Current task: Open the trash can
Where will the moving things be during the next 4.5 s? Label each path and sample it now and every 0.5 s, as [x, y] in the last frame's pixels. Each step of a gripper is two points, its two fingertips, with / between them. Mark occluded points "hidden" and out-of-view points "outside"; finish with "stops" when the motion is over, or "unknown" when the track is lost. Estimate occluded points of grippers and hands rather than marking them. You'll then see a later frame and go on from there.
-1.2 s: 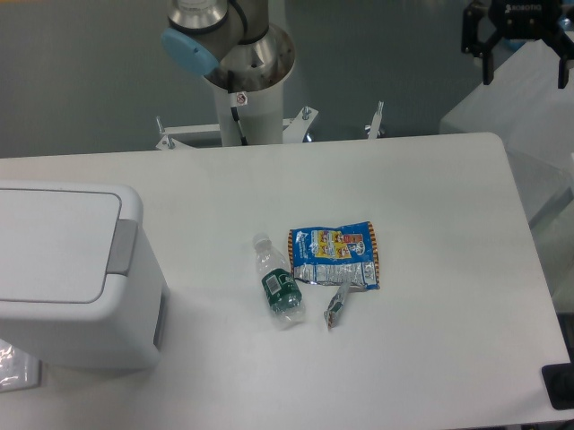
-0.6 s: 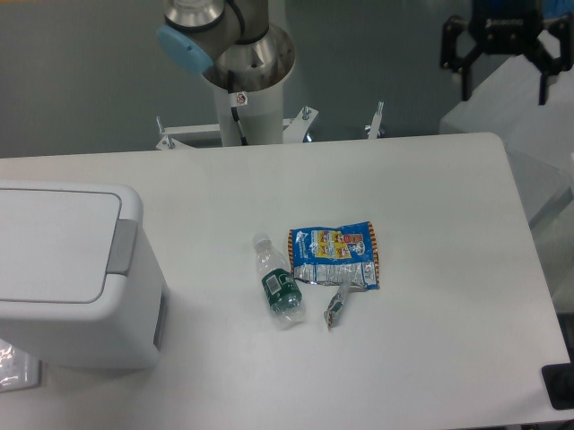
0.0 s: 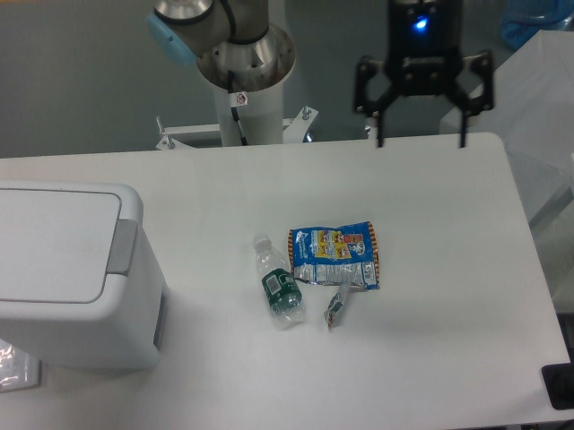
gripper: [461, 143]/[385, 143] [353, 185]/[278, 180] [246, 248]/[170, 245] [210, 257]/[137, 252] [202, 256]/[130, 250] [198, 257]/[126, 251] stops

